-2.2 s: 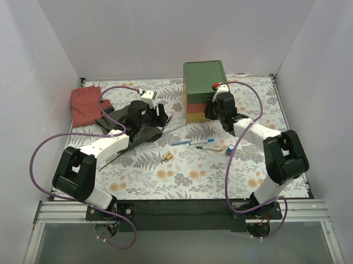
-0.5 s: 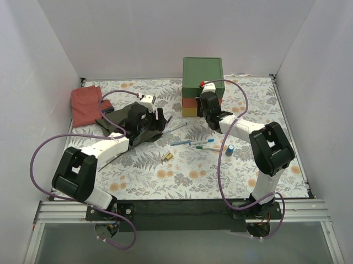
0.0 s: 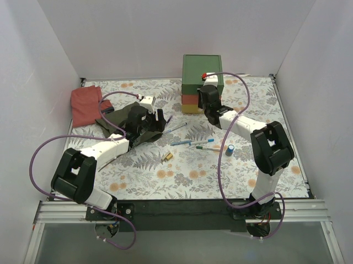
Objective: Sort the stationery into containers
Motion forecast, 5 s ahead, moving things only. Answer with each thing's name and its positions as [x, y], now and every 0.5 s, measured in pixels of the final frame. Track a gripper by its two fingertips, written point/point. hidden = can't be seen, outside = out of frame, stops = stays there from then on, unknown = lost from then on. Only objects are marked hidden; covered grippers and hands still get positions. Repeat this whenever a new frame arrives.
robot's left gripper: [153, 119]/[166, 121] [153, 120]/[165, 122] [149, 119]/[164, 120] [142, 120]/[157, 120] [141, 117]/[155, 116] [141, 115]/[155, 114] [141, 115]/[155, 113] [142, 114]/[155, 113] [142, 115]/[155, 114] [142, 118]/[155, 117] [139, 117]/[153, 116]
robot's right gripper: [203, 97]/[205, 97] [216, 92]/[218, 92] [203, 108]/[209, 106] [199, 100]/[203, 99] [202, 95]/[205, 95] [207, 97]/[209, 96] [207, 97]/[209, 96] [205, 96]/[207, 96] [204, 96]/[206, 95] [199, 93]/[201, 93] [202, 91]/[204, 91]

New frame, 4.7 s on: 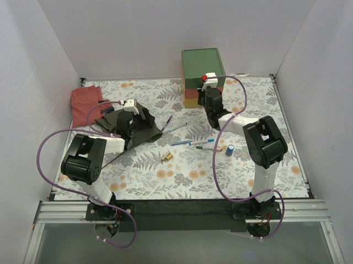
orange drawer: [202, 84] [202, 84] [203, 82] [203, 82] [204, 81] [204, 81] [204, 81] [204, 82] [206, 88] [209, 95] [210, 100]
robot's right gripper: [200, 91]/[202, 91] [202, 92]/[204, 92] [202, 92]/[203, 92] [205, 92]/[205, 92] [209, 98]/[212, 97] [206, 98]/[213, 97] [204, 91]/[210, 89] [206, 89]/[210, 89] [210, 96]/[213, 96] [212, 108]/[215, 107] [206, 114]/[218, 110]

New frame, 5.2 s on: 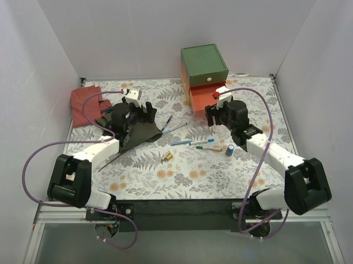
small blue cylinder: [229, 150] [229, 150] [229, 150] [229, 150] [229, 149] [228, 123] [219, 95] [217, 99] stops
robot's left gripper: [142, 106]/[157, 110] [142, 111]/[156, 119] [142, 111]/[157, 118] [147, 113]/[161, 122] [146, 113]/[161, 121] [146, 113]/[161, 121] [145, 110]/[160, 118] [145, 112]/[159, 120] [150, 119]/[162, 130] [156, 141]/[164, 153] [164, 139]/[172, 150]
robot's right gripper: [206, 114]/[220, 107] [221, 142]/[232, 131] [223, 148]/[232, 136] [225, 152]/[232, 142] [228, 152]/[233, 146] [229, 127]/[232, 122] [219, 92]/[223, 87] [218, 96]/[223, 90] [223, 90]/[236, 79] [227, 123]/[239, 113] [228, 127]/[241, 117]

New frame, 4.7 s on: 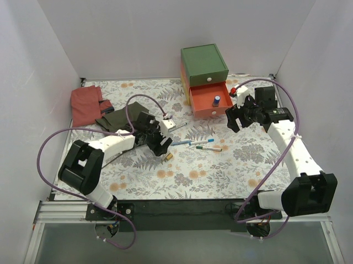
yellow eraser: [169, 157] [169, 157] [169, 157] [177, 139] [186, 117] hidden hidden hidden [203, 98] stops
beige eraser: [165, 157] [165, 157] [165, 157] hidden hidden hidden hidden hidden [201, 103] stops
robot's left gripper: [159, 141]/[167, 152] [167, 143]/[174, 153] [164, 151]/[170, 160] [169, 148]/[170, 151] [191, 100]/[193, 104] [196, 98]/[198, 102] [200, 99]/[202, 103] [202, 94]/[205, 101] [195, 83]/[204, 97] [172, 84]/[183, 93] [147, 114]/[149, 115]
robot's right gripper: [228, 125]/[240, 115] [229, 128]/[241, 118] [231, 130]/[244, 121] [232, 130]/[245, 121] [236, 131]/[250, 122] [238, 132]/[253, 124] [241, 133]/[256, 127] [240, 134]/[255, 127] [239, 128]/[253, 121] [233, 122]/[241, 117] [218, 120]/[218, 120]

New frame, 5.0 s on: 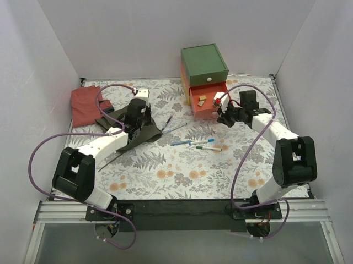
orange drawer: [211, 100] [206, 91] [200, 82] [199, 81] [199, 81] [199, 81] [199, 82] [199, 87] [199, 91] [200, 93] [200, 95]
small blue cylinder: [217, 102] hidden [208, 85] [207, 85] [207, 85] [207, 85] [206, 87] [206, 93] [206, 97] [207, 99] [207, 101]
yellow eraser: [202, 98] [200, 89] hidden hidden hidden hidden hidden [192, 87] [192, 88] [192, 91] [192, 92]
beige eraser: [201, 103] [198, 94] hidden hidden hidden hidden hidden [190, 91] [190, 93] [190, 96] [190, 97]
robot's left gripper: [147, 115]/[149, 115] [149, 116]/[150, 116] [149, 116]/[150, 116] [146, 115]/[157, 116] [146, 115]/[159, 117] [147, 116]/[159, 118] [147, 117]/[160, 118] [147, 119]/[160, 121] stops
robot's right gripper: [217, 120]/[217, 120] [214, 97]/[214, 97] [212, 91]/[212, 91] [212, 89]/[219, 84] [204, 90]/[214, 80] [205, 86]/[212, 76] [208, 90]/[212, 83] [210, 92]/[211, 90] [212, 102]/[213, 101] [212, 100]/[212, 98] [208, 93]/[208, 93]

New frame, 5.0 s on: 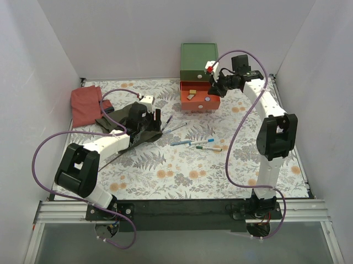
orange drawer: [200, 95] [200, 95] [200, 95] [200, 95] [200, 95] [200, 95] [200, 95] [199, 88] [198, 79] stops
small blue cylinder: [207, 101] [207, 99] [206, 97] [205, 94] [205, 91] [204, 96] [204, 97] hidden hidden hidden hidden
robot's right gripper: [208, 93]/[208, 93] [207, 98]/[207, 98] [206, 94]/[206, 94] [206, 86]/[206, 86] [206, 90]/[210, 84] [206, 92]/[211, 84] [204, 107]/[204, 107] [202, 106]/[202, 106] [201, 89]/[201, 89] [202, 88]/[203, 88] [207, 83]/[216, 79]

